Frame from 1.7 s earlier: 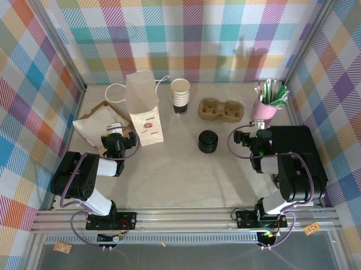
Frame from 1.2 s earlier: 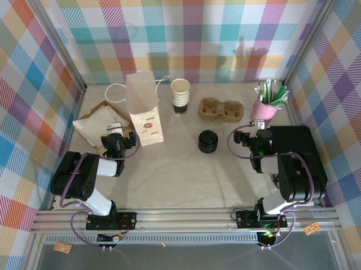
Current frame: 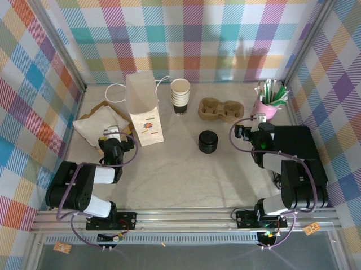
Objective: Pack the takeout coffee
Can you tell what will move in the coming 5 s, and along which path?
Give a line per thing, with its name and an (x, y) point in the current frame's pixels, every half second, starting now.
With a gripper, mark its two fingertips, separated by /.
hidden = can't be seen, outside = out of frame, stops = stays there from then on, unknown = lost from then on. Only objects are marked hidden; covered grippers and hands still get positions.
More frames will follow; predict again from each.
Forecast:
robot's left gripper: (107, 136)/(127, 133) (99, 131)/(119, 127) (85, 121)/(108, 115) (82, 101)/(104, 96) (108, 94)/(126, 91) (132, 106)/(146, 105) (139, 102)/(153, 103) (138, 102)/(153, 103) (136, 102)/(151, 104) stops
robot's right gripper: (240, 125)/(258, 125) (237, 128)/(255, 126) (235, 117)/(250, 114) (221, 97)/(236, 94) (201, 83)/(213, 84) (193, 88)/(202, 90) (190, 85)/(197, 88) (188, 87)/(194, 89) (187, 86)/(191, 88) stops

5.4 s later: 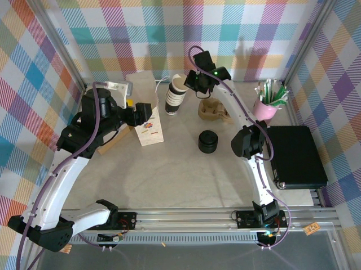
black paper coffee cup: (179, 87) (180, 78) (181, 70) (189, 95) (199, 129) (203, 156) (190, 158) (183, 160) (179, 162) stops
robot's left gripper: (133, 102)/(150, 105) (133, 102)/(150, 105) (133, 102)/(150, 104) (139, 101)/(153, 102) (171, 124)/(185, 126) (161, 137)/(175, 137) (156, 145)/(169, 144) (149, 147)/(162, 146) (145, 149)/(158, 148) (144, 148)/(158, 148) (155, 133)/(171, 134)
robot's right gripper: (189, 85)/(189, 85) (190, 79)/(190, 79) (192, 69)/(192, 69) (203, 73)/(204, 74) (222, 126)/(222, 127) (212, 149)/(213, 149) (199, 148)/(199, 148) (189, 154)/(189, 154) (184, 155)/(187, 153) (183, 152)/(190, 148) (192, 135)/(212, 128)

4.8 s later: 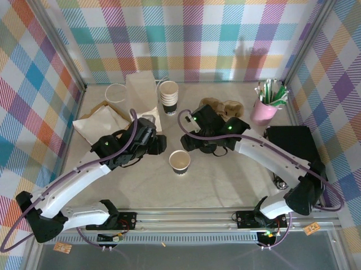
robot's left gripper: (147, 140)/(162, 141) (162, 128)/(182, 132) (166, 128)/(187, 132) (163, 132)/(183, 135) (161, 134)/(181, 137) stops
robot's right gripper: (185, 142)/(200, 135) (203, 126)/(224, 122) (208, 127)/(225, 125) (203, 132)/(220, 131) (202, 134)/(218, 132) (202, 136)/(217, 135) stops

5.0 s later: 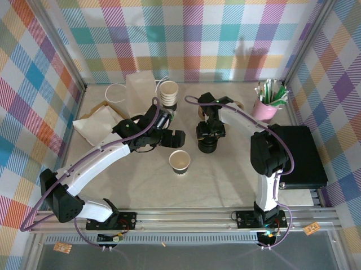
black plastic lid: (208, 137) (208, 136) (208, 134) (207, 131) (207, 129) (204, 133) (197, 142) (193, 145) (188, 149) (183, 155) (181, 157)
robot's left gripper: (160, 135)/(180, 138) (160, 135)/(180, 138) (160, 135)/(180, 138) (160, 135)/(179, 138) (157, 134)/(177, 136) (153, 138)/(173, 137) (148, 145)/(166, 143) (146, 148)/(164, 147) (144, 154)/(161, 152) (141, 158)/(157, 155) (138, 158)/(155, 154)
robot's right gripper: (203, 138)/(216, 137) (203, 138)/(216, 136) (204, 135)/(216, 134) (204, 135)/(217, 133) (203, 131)/(216, 130) (201, 137)/(214, 134) (194, 144)/(207, 140) (189, 149)/(202, 144) (185, 152)/(197, 145) (179, 159)/(191, 152) (177, 161)/(189, 153)

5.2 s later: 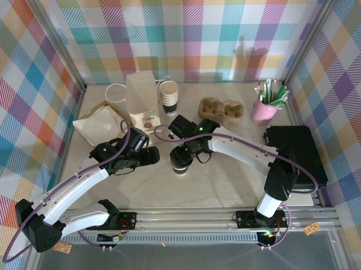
robot's left gripper: (138, 158)/(155, 155) (137, 159)/(154, 156) (136, 159)/(153, 156) (135, 160)/(153, 156) (135, 160)/(152, 157) (144, 160)/(156, 157) (158, 164)/(164, 161) (163, 163)/(168, 160) (166, 163)/(169, 160) (167, 164)/(170, 162) (168, 165)/(171, 162)
robot's right gripper: (177, 161)/(189, 153) (176, 162)/(188, 154) (175, 162)/(187, 153) (174, 162)/(186, 153) (173, 163)/(188, 152) (175, 153)/(189, 146) (184, 150)/(195, 148) (180, 154)/(192, 153) (178, 155)/(189, 154) stops

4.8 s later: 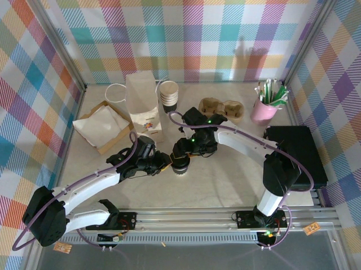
robot's left gripper: (168, 165)/(171, 162) (168, 164)/(171, 162) (167, 163)/(170, 161) (165, 162)/(169, 160) (161, 163)/(168, 159) (156, 161)/(163, 157) (158, 170)/(163, 166) (164, 167)/(167, 164) (163, 167)/(166, 164) stops
robot's right gripper: (177, 157)/(188, 156) (177, 157)/(188, 156) (177, 155)/(189, 154) (177, 155)/(190, 154) (175, 152)/(188, 151) (175, 153)/(186, 149) (171, 153)/(180, 149) (171, 154)/(180, 152) (175, 159)/(185, 157) (178, 161)/(189, 160) (185, 158)/(192, 158)

